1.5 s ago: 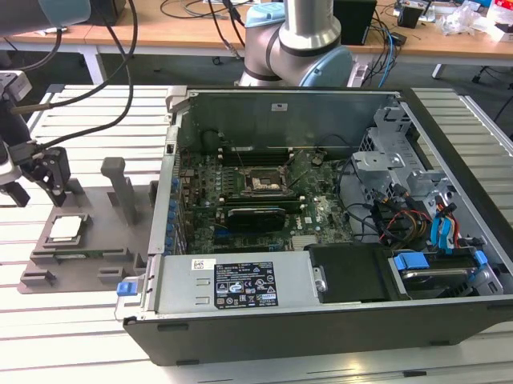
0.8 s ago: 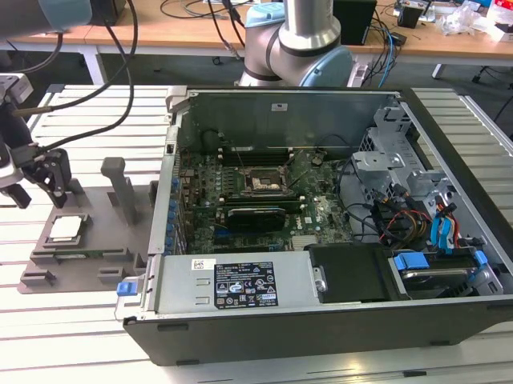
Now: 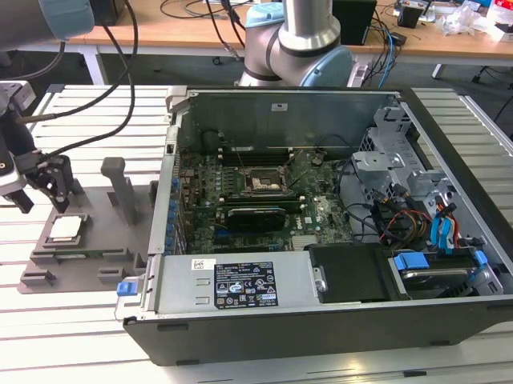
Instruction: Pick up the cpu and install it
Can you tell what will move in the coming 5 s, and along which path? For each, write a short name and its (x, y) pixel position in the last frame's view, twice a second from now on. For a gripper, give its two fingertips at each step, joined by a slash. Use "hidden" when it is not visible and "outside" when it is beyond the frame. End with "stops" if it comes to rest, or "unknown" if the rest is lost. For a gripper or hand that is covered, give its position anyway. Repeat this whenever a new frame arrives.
gripper: (65, 211)/(33, 212) (73, 218)/(41, 219) (79, 222)/(48, 224) (82, 227)/(52, 229) (85, 229)/(54, 231) stops

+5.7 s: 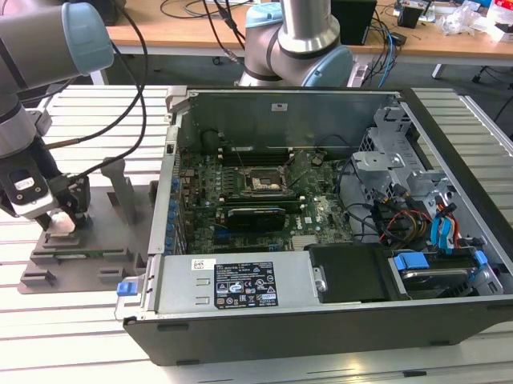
silver square CPU: (62, 222) (60, 220) (58, 218) (55, 215) (54, 213) (52, 211) (50, 209) (49, 207) (47, 205) (45, 203) (42, 199)
gripper: (81, 225)/(53, 228) (80, 224)/(52, 226) (78, 221)/(50, 224) (76, 218)/(48, 221) (75, 216)/(46, 218) (73, 214)/(44, 216) (72, 212)/(43, 214) (71, 210)/(41, 212) (70, 208)/(40, 210) (68, 205)/(37, 207) (66, 201)/(35, 204)

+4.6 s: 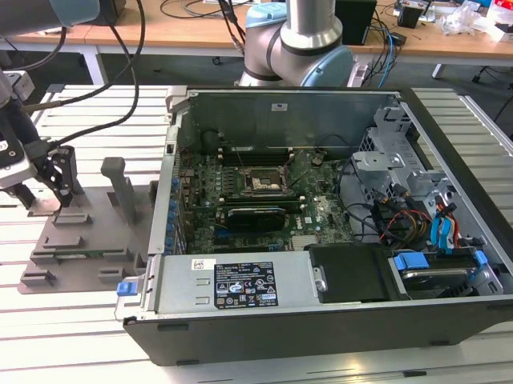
silver square CPU: (45, 202) (42, 199) (39, 195) (37, 192) (35, 189) (32, 184) (27, 179) (24, 175) (21, 171) (19, 168) (18, 165)
gripper: (68, 204)/(37, 207) (65, 201)/(35, 203) (63, 198)/(32, 200) (61, 194)/(29, 197) (60, 192)/(27, 194) (56, 186)/(23, 189) (53, 182)/(20, 185) (50, 177)/(16, 179) (48, 174)/(14, 176) (46, 171)/(12, 174) (45, 169)/(10, 171)

